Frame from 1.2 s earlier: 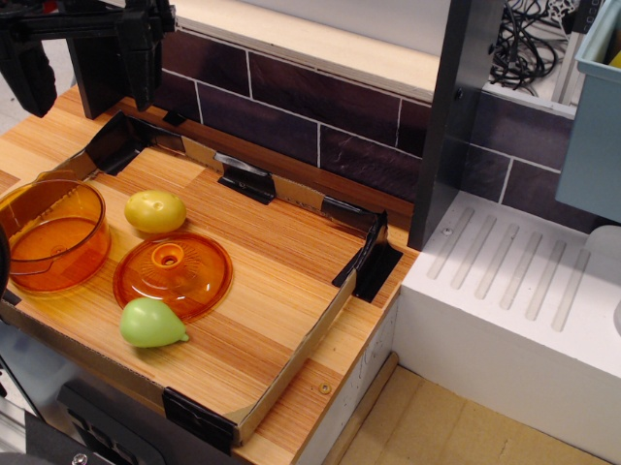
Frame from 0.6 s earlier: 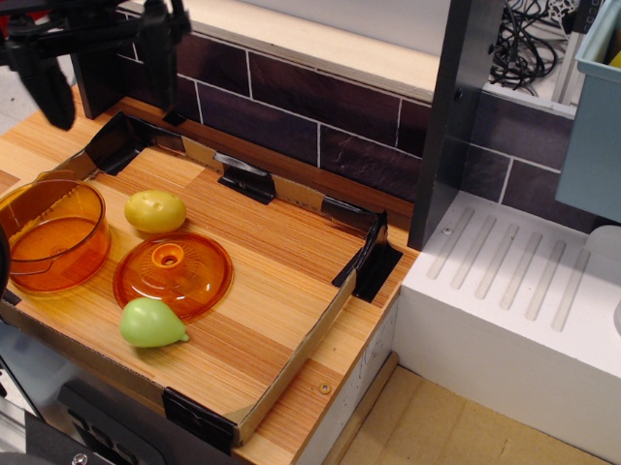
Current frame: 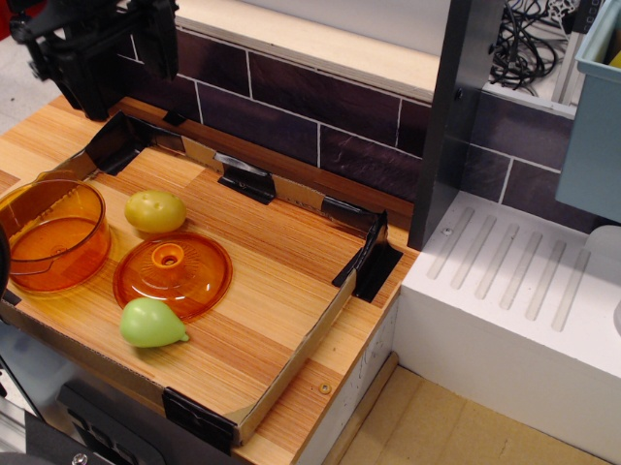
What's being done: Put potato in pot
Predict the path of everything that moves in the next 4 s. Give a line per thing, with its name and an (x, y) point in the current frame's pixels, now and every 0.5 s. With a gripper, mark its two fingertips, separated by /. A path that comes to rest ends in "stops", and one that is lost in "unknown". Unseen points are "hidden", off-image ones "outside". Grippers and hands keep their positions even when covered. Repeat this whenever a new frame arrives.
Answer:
yellow potato: (155, 211) (155, 211) (155, 211) (155, 211) (158, 203) (156, 161) (98, 124) (36, 178) (29, 232)
green pear: (152, 324) (152, 324) (152, 324) (152, 324) (150, 339) (149, 346) stops
black gripper: (98, 118)/(168, 78) (127, 164)/(185, 121) (139, 202)/(189, 157) (137, 232)/(188, 188) (143, 231)/(184, 192) (140, 190)/(180, 156) (78, 155)/(125, 120) (15, 181)/(74, 141) (8, 203)/(75, 163)

